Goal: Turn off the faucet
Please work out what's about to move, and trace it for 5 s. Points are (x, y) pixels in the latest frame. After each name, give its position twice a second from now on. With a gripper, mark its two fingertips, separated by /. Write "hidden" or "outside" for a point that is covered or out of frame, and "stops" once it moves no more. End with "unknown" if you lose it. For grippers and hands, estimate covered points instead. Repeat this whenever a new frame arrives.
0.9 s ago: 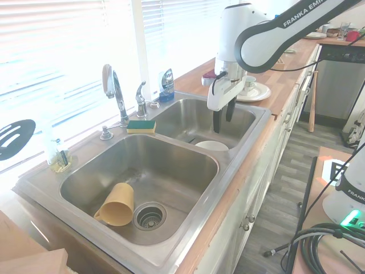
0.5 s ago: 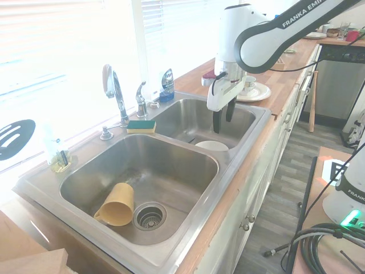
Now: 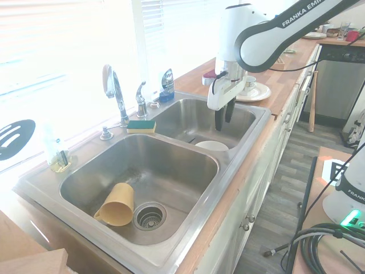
robot gripper with black fingers: (218, 131)/(228, 123) (221, 128)/(226, 124) (199, 117)/(202, 116) (173, 103)/(175, 103) (154, 92)/(156, 92) (135, 82)/(137, 81) (134, 83)/(136, 83) (136, 88)/(138, 87) (137, 90)/(139, 90) (142, 94)/(144, 93) (149, 94)/(151, 93)

